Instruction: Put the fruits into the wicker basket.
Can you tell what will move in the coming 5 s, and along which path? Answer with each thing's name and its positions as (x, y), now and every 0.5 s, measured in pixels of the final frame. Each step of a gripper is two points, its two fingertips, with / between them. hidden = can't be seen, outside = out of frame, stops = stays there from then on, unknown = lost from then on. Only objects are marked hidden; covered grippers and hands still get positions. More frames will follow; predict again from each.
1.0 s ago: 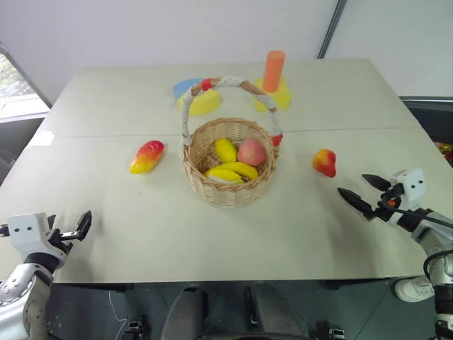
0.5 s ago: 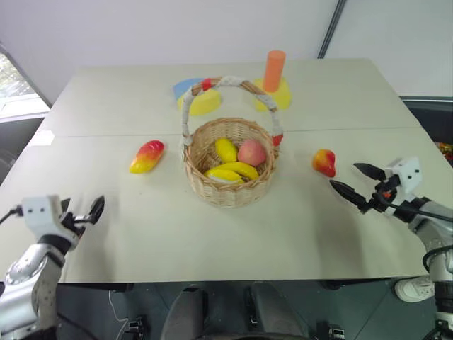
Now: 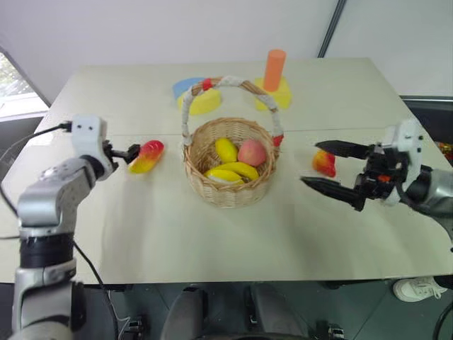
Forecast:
red-yellow mango: (147, 157) (147, 155) (142, 150) (220, 141) (218, 152) (217, 154) (216, 154) (218, 154) (215, 154) (261, 130) (329, 104)
red-orange pear: (324, 163) (326, 161) (329, 162) (326, 163) (325, 162) (301, 158) (258, 152) (259, 169) (253, 171) (249, 171) hidden
wicker basket: (231, 153) (233, 152) (235, 152) (234, 152) (232, 152) (232, 152) (231, 152) (235, 151) (231, 150) (278, 132) (344, 111)
pink peach: (252, 152) (253, 152) (256, 152) (254, 152) (253, 152) (253, 152) (252, 152) (256, 150) (252, 150) (297, 139) (362, 122)
yellow bananas: (231, 174) (233, 173) (235, 173) (234, 173) (232, 172) (232, 172) (231, 172) (234, 171) (229, 171) (268, 150) (330, 124)
yellow lemon: (226, 150) (227, 149) (229, 149) (228, 149) (226, 148) (226, 148) (225, 147) (229, 146) (225, 146) (272, 135) (338, 115)
left gripper: (139, 145)/(113, 147) (163, 155)/(140, 147) (159, 153)/(140, 143) (232, 152)/(216, 140) (245, 178)/(228, 150) (226, 184)/(208, 155) (193, 181)/(171, 154) (196, 180)/(173, 153) (207, 181)/(185, 153) (211, 181)/(190, 153) (211, 179)/(190, 153)
right gripper: (299, 178)/(315, 144) (268, 191)/(277, 148) (269, 192)/(282, 154) (274, 181)/(290, 149) (304, 168)/(325, 153) (286, 164)/(307, 149) (248, 163)/(263, 140) (226, 171)/(242, 138) (260, 146)/(281, 130) (312, 127)/(317, 123) (386, 117)/(388, 113)

